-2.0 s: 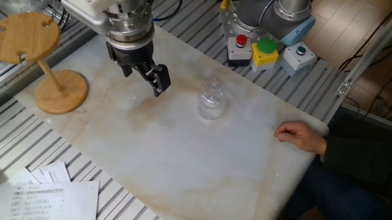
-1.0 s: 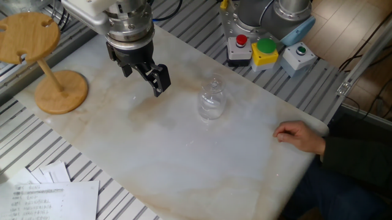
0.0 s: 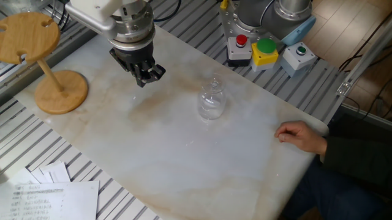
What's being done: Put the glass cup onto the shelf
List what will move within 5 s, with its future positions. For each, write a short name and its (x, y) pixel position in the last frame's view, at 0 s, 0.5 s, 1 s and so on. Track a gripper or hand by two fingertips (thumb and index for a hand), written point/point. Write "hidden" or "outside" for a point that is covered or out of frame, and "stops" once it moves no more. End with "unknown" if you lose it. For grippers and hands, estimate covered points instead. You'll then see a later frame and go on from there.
clear wine glass: (212, 98) (212, 98) (212, 98) (193, 108) (148, 130) (146, 131) (153, 126) (170, 123) (194, 122) (190, 111) (170, 106)
hand on the right: (279, 138)/(274, 136) (279, 139)/(274, 136) (256, 124)/(253, 105) (202, 122)/(203, 94) (176, 144)/(166, 123) (198, 158)/(194, 157) (197, 145)/(190, 137) (198, 139)/(188, 121) (200, 138)/(187, 106) (192, 130)/(197, 96) (173, 127)/(177, 91)
hand on the left: outside outside outside outside outside (240, 194)/(230, 197) (195, 149)/(167, 154) (189, 133)/(154, 132) (209, 137)/(174, 124) (196, 139)/(183, 137) (191, 140)/(178, 140)
gripper: (143, 82)/(143, 82) (153, 78)/(152, 78) (173, 76)/(172, 76) (193, 78)/(192, 77) (188, 79)/(187, 78) (168, 85)/(167, 85) (167, 90)/(166, 89) (173, 89)/(172, 89) (181, 91)/(144, 85) (180, 93)/(141, 91) (186, 96)/(147, 95)

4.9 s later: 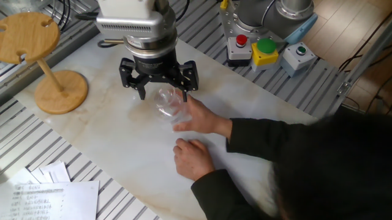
clear wine glass: (171, 106) (166, 103) (166, 101) (165, 101) (165, 101) (164, 102) (166, 106) (166, 106) (167, 106) (167, 104) (157, 103)
hand on the right: (173, 128)/(176, 90) (170, 122)/(179, 91) (171, 120)/(174, 91) (170, 119)/(172, 90) (170, 119)/(171, 90) (169, 123)/(172, 89) (170, 126)/(176, 90) (170, 126)/(177, 90) (170, 125)/(178, 90) (175, 123)/(180, 90) (190, 124)/(194, 104)
hand on the left: (191, 141)/(178, 140) (190, 139)/(178, 140) (190, 139)/(178, 140) (189, 139)/(178, 141) (189, 139)/(177, 141) (189, 139)/(177, 141) (189, 139)/(177, 141) (188, 139)/(176, 141) (188, 139)/(176, 141) (188, 139)/(176, 141) (201, 137)/(189, 136)
gripper: (186, 96)/(147, 94) (185, 97)/(146, 95) (185, 96)/(147, 94) (183, 95)/(148, 94) (183, 95)/(147, 94) (182, 95)/(147, 93) (182, 94)/(146, 93) (179, 93)/(147, 91) (175, 92)/(149, 91) (165, 92)/(163, 92) (161, 90)/(161, 90)

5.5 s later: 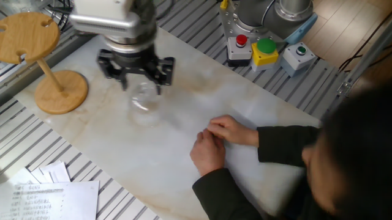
clear wine glass: (145, 102) (128, 105) (120, 117) (101, 110) (68, 101) (78, 101) (84, 101) (73, 98) (62, 95) (55, 92) (39, 85)
hand on the right: (208, 126)/(210, 122) (207, 132)/(199, 136) (206, 139)/(194, 147) (217, 147)/(194, 147) (217, 145)/(194, 147) (216, 145)/(194, 147) (215, 144)/(193, 144) (208, 137)/(189, 131) (201, 131)/(186, 118) (179, 115)/(173, 105) (78, 81)/(74, 62)
hand on the left: (216, 136)/(206, 130) (226, 130)/(218, 117) (225, 125)/(222, 120) (224, 125)/(222, 119) (222, 124)/(220, 117) (222, 124)/(219, 117) (220, 124)/(216, 117) (213, 127)/(203, 120) (205, 130)/(190, 122) (200, 131)/(183, 128) (208, 134)/(202, 131)
gripper: (144, 88)/(144, 88) (122, 89)/(122, 89) (119, 102)/(118, 102) (100, 98)/(100, 98) (66, 85)/(66, 85) (69, 84)/(68, 84) (86, 87)/(85, 87) (83, 88)/(83, 88) (63, 83)/(62, 83) (45, 76)/(44, 76) (29, 68)/(28, 68)

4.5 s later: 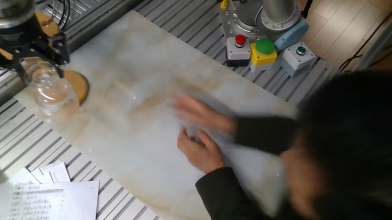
clear wine glass: (55, 92) (39, 85) (34, 78) (40, 74) (51, 73) (60, 73) (68, 72) (71, 72) (74, 70) (76, 69) (79, 67)
wooden glass rack: (43, 63) (47, 63) (69, 61) (96, 66) (108, 70) stops
hand on the right: (179, 115)/(173, 105) (78, 81)/(74, 62) (77, 75)/(77, 60) (95, 79)/(99, 68) (119, 89)/(122, 80) (167, 114)/(163, 116) (197, 130)/(189, 138) stops
hand on the left: (200, 131)/(183, 128) (208, 134)/(202, 131) outside outside outside outside (214, 138)/(199, 130) stops
gripper: (48, 77)/(47, 77) (31, 69)/(30, 69) (24, 62)/(23, 62) (29, 61)/(28, 61) (44, 58)/(43, 58) (54, 58)/(54, 58) (62, 59)/(61, 59) (66, 58)/(65, 58) (68, 56)/(67, 56) (71, 56)/(70, 56) (72, 53)/(72, 53)

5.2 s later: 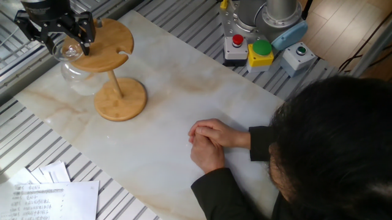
clear wine glass: (80, 67) (83, 66) (84, 66) (82, 66) (84, 68) (86, 69) (86, 70) (86, 71) stops
gripper: (74, 53)/(73, 53) (78, 54)/(78, 54) (78, 54)/(77, 54) (78, 54)/(73, 53) (86, 55)/(73, 55) (92, 56)/(70, 55) (94, 56)/(67, 55) (95, 55)/(66, 56) (96, 55)/(65, 55) (97, 53)/(63, 54) (95, 50)/(60, 51)

